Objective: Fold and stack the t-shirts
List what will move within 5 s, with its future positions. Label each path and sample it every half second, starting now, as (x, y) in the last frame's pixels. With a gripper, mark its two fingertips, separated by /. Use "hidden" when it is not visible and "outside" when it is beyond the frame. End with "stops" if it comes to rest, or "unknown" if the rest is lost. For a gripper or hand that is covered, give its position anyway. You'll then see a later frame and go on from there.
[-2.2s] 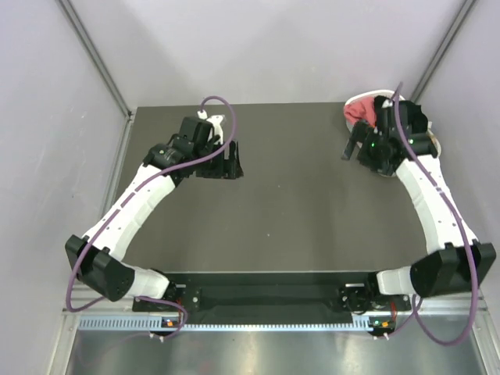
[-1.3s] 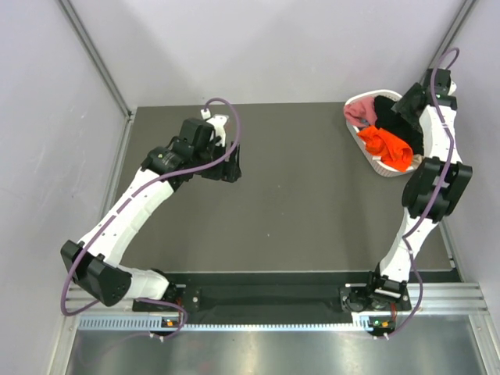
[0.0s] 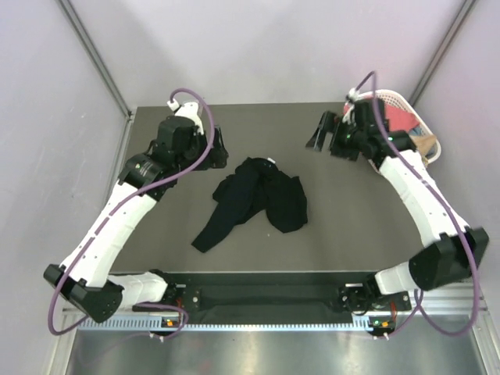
black t-shirt: (256, 198) (256, 198) (256, 198) (256, 198) (257, 195) (266, 180) (273, 173) (272, 157) (264, 157) (250, 192) (236, 227)
robot's left gripper: (201, 155)/(227, 154) (221, 180)/(243, 179) (230, 202)/(246, 201) (234, 203)/(234, 203) (238, 199)/(256, 200) (235, 193)/(235, 193) (188, 143)/(188, 143) (212, 137)/(213, 137) (203, 83)/(204, 83) (188, 148)/(189, 148) (163, 186)/(180, 179)
robot's right gripper: (307, 145)/(331, 152) (292, 189)/(313, 191) (298, 207)/(313, 208) (305, 204)/(305, 204) (306, 177)/(306, 177) (313, 159)/(313, 159) (385, 124)/(385, 124) (333, 109)/(333, 109) (364, 37)/(364, 37) (343, 138)/(343, 138) (320, 202)/(337, 204)

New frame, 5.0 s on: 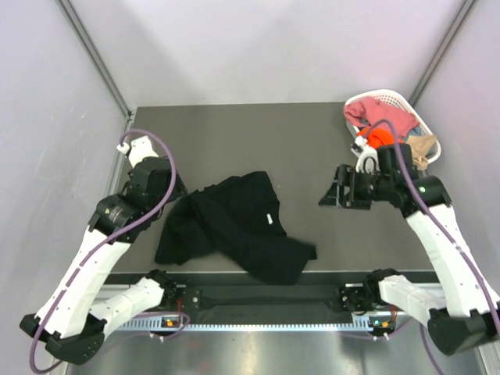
black t-shirt: (235, 229) (234, 231) (234, 231) (248, 194) (255, 173) (255, 173) stops
robot's left gripper: (163, 186)/(180, 179) (185, 178)/(200, 175) (187, 180)/(203, 177) (192, 178)/(207, 178) (197, 177)/(213, 176) (206, 189)/(219, 189) (211, 188)/(224, 189) (214, 186)/(222, 187) (197, 180)/(210, 180) (206, 186)/(220, 187) (215, 188)/(215, 188)
robot's right gripper: (320, 202)/(337, 204) (265, 174)/(281, 176) (259, 179)/(270, 178) (269, 142)/(269, 142) (297, 111)/(318, 112) (317, 154)/(331, 154) (320, 165)/(334, 166) (325, 154)/(326, 154) (309, 224)/(314, 222) (312, 191)/(329, 192) (312, 191)/(328, 192)

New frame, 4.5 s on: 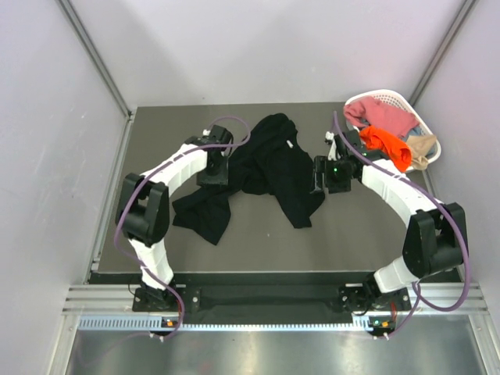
black t-shirt: (253, 177) (254, 177) (255, 178) (256, 181) (253, 189) (252, 196) stops
robot's left gripper: (206, 186)/(220, 187) (215, 188)/(215, 188) (233, 217)/(240, 219) (206, 184)/(222, 183) (221, 206)/(221, 206) (216, 233)/(227, 232) (216, 229)/(227, 228) (221, 221)/(226, 220) (217, 179)/(225, 179) (210, 222)/(212, 221) (208, 240)/(214, 237)
robot's right gripper: (312, 191)/(329, 192) (312, 191)/(328, 192) (306, 197)/(322, 199) (305, 199)/(321, 201) (306, 201)/(321, 203) (305, 206)/(320, 208) (291, 197)/(306, 198) (290, 188)/(305, 190) (296, 189)/(312, 190) (297, 192)/(313, 192) (298, 201)/(314, 201)

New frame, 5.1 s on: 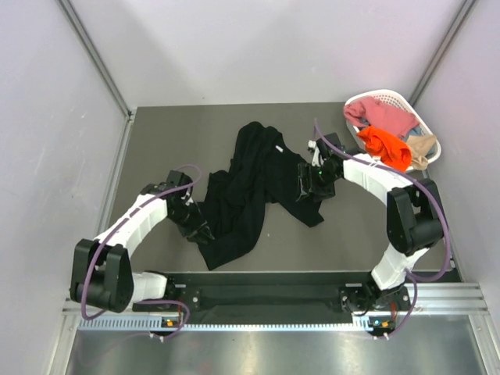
robot's left gripper: (207, 241)/(213, 238) (206, 247)/(211, 242) (207, 246)/(214, 240) (208, 251)/(213, 246) (206, 254)/(212, 249) (202, 252)/(209, 246) (206, 255)/(213, 249) (211, 249)/(211, 249) (209, 229)/(209, 229) (208, 223)/(208, 223) (206, 219)/(206, 219)
robot's right gripper: (297, 199)/(313, 200) (297, 199)/(313, 199) (297, 201)/(313, 202) (298, 202)/(314, 203) (298, 202)/(314, 203) (298, 202)/(313, 203) (298, 205)/(314, 205) (302, 211)/(317, 211) (315, 214)/(327, 215) (317, 221)/(328, 223) (315, 217)/(324, 220)

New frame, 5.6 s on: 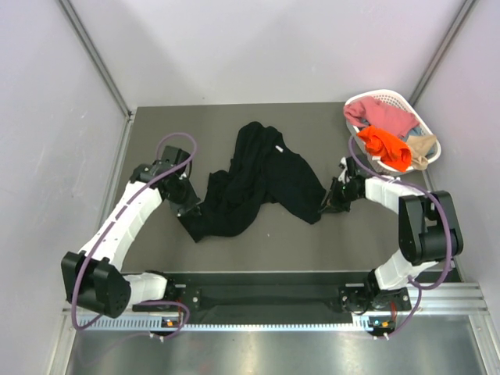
black t-shirt: (252, 184) (252, 166) (257, 178) (257, 184) (258, 187) (260, 187) (261, 187) (261, 187) (261, 186) (261, 174) (254, 145)
robot's left gripper: (198, 213)/(198, 213) (175, 162)/(175, 162) (187, 197)/(187, 197) (200, 223)/(213, 217) (206, 220)/(216, 217) (241, 237)/(245, 238) (236, 249)/(243, 252) (237, 252)/(247, 255) (239, 253)/(240, 253) (232, 184)/(232, 184) (157, 120)/(157, 120)
robot's right gripper: (320, 211)/(321, 211) (339, 122)/(340, 123) (360, 131)/(360, 131) (356, 167)/(356, 167) (365, 163)/(365, 163) (364, 173)/(364, 173) (362, 179)/(362, 179) (362, 180)/(362, 180) (361, 180)/(361, 180) (359, 139)/(360, 139) (409, 55)/(409, 55)

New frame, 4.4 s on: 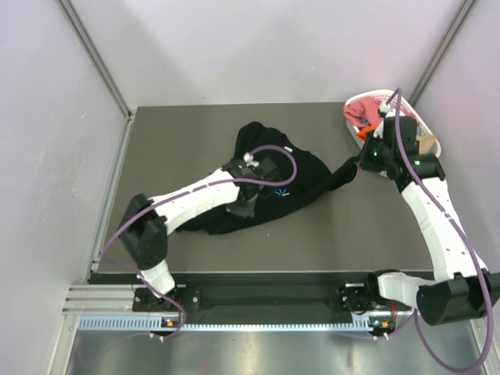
black t-shirt: (263, 181) (254, 155) (255, 119) (290, 173) (288, 213) (265, 240) (255, 262) (279, 244) (270, 215) (262, 192) (261, 133)
robot's left gripper: (236, 214)/(236, 214) (175, 131)/(175, 131) (92, 94)/(92, 94) (23, 110)/(23, 110) (115, 85)/(115, 85) outside outside (170, 117)/(170, 117) (161, 134)/(161, 134) (160, 113)/(160, 113) (94, 70)/(94, 70)
robot's right gripper: (358, 160)/(358, 160) (394, 70)/(394, 70) (450, 23)/(450, 23) outside (477, 34)/(477, 34) outside outside (408, 63)/(408, 63) (337, 86)/(337, 86) (337, 61)/(337, 61) (409, 7)/(409, 7)

